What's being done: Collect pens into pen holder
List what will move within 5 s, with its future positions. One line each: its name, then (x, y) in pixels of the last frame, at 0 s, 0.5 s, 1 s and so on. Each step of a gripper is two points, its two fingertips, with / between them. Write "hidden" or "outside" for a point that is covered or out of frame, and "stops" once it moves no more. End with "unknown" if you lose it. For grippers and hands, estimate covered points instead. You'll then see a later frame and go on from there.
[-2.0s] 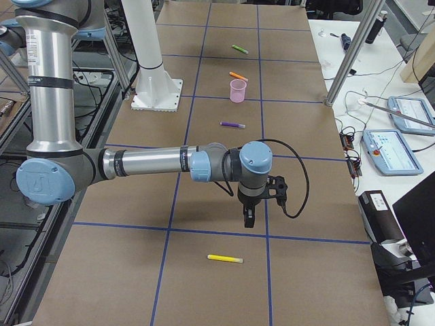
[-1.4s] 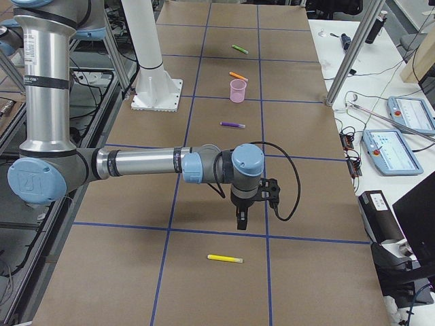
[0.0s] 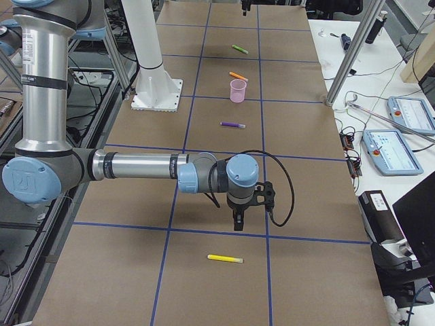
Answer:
robot's left gripper: (249, 13)/(244, 17) (250, 33)/(243, 37) (249, 43)/(241, 46) (248, 46)/(241, 49) (249, 47)/(242, 50) (248, 49)/(243, 51) (247, 49)/(242, 52) (246, 50)/(241, 53) (244, 51)/(241, 53) (244, 51)/(242, 52) (250, 49)/(248, 50)

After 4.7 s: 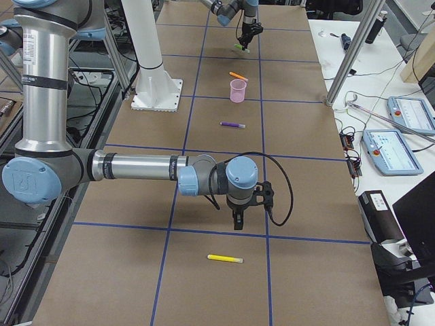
green pen: (242, 48) (241, 56) (240, 64) (240, 72) (239, 80) (238, 88) stops
robot's left gripper: (245, 51)/(243, 52) (251, 49)/(249, 50) (246, 62)/(244, 62) (243, 72)/(241, 74) (246, 80)/(243, 81) (248, 79)/(246, 80) (251, 64)/(242, 71) (253, 51)/(244, 58) (252, 40)/(245, 45) stops
robot's right gripper: (236, 200)/(237, 224) (237, 199)/(238, 223) (238, 198)/(239, 222) (238, 197)/(240, 220) (238, 196)/(240, 220) (238, 197)/(240, 220) (236, 202)/(237, 226) (233, 228)/(233, 252) (237, 248)/(237, 269) (236, 247)/(234, 267) (232, 246)/(230, 266)

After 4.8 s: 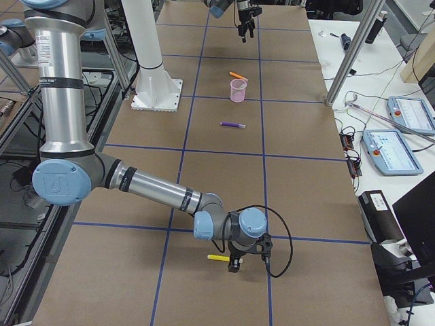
yellow pen: (225, 259) (225, 259) (225, 259) (225, 259) (225, 259) (225, 259) (225, 259) (225, 259) (225, 260) (230, 254) (250, 230)
robot's right gripper: (233, 246)/(231, 266) (231, 246)/(229, 266) (231, 248)/(229, 267) (229, 250)/(227, 268) (229, 251)/(227, 268) (229, 254)/(227, 267) (229, 254)/(227, 267) (229, 254)/(228, 267) (229, 256)/(227, 266) (230, 258)/(229, 262) (249, 234)/(249, 238)

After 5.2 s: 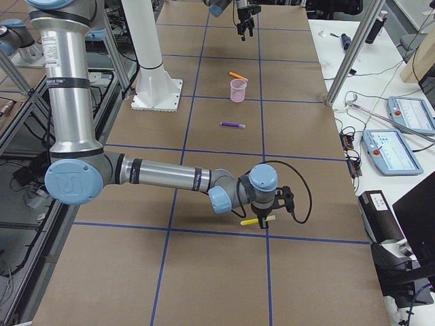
yellow pen: (258, 220) (263, 152) (264, 100) (257, 85) (250, 71) (245, 74) (241, 83) (237, 91) hidden hidden hidden
robot's left gripper: (251, 38)/(244, 42) (251, 38)/(244, 42) (251, 38)/(244, 43) (251, 39)/(244, 43) (251, 39)/(244, 43) (251, 39)/(244, 43) (251, 39)/(244, 44) (254, 46)/(249, 51) (250, 64)/(244, 71) (245, 71)/(240, 78) (244, 73)/(239, 79)
robot's right gripper: (260, 218)/(261, 222) (271, 150)/(272, 154) (265, 91)/(266, 93) (251, 66)/(252, 69) (249, 65)/(250, 67) (246, 68)/(246, 70) (244, 65)/(246, 74) (245, 70)/(247, 80) (253, 88)/(254, 99) (258, 101)/(258, 112) (259, 103)/(258, 114)

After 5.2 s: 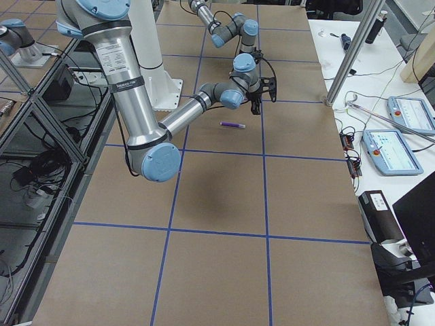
robot's left gripper: (243, 74)/(239, 79) (241, 76)/(237, 80) (241, 76)/(237, 80) (240, 78)/(238, 80) (241, 76)/(240, 78) (248, 68)/(247, 69) (245, 72)/(243, 74) (247, 74)/(245, 76) (247, 76)/(244, 79) (251, 65)/(243, 73) (256, 49)/(250, 54)
robot's right gripper: (259, 103)/(259, 114) (259, 104)/(258, 115) (259, 104)/(258, 115) (259, 103)/(258, 115) (259, 104)/(258, 115) (260, 104)/(259, 116) (260, 104)/(259, 116) (260, 104)/(259, 116) (260, 105)/(259, 117) (256, 109)/(255, 121) (247, 114)/(245, 123)

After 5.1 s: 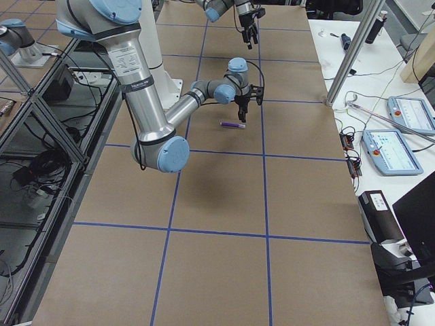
purple pen: (232, 125) (232, 125) (232, 125) (232, 125) (232, 125) (234, 121) (243, 101) (251, 81) (249, 78) (247, 76) (246, 75)
robot's left gripper: (256, 46)/(251, 51) (253, 25)/(249, 31) (251, 21)/(247, 27) (251, 20)/(247, 26) (251, 20)/(247, 26) (251, 20)/(247, 26) (250, 20)/(246, 27) stops
robot's right gripper: (246, 114)/(244, 123) (240, 118)/(239, 126) (239, 119)/(239, 127) (238, 121)/(238, 129) (237, 123)/(237, 129) (236, 125)/(236, 127) (242, 113)/(242, 116) (255, 82)/(254, 84) (257, 67)/(257, 69) (252, 71)/(252, 73) (248, 75)/(248, 77)

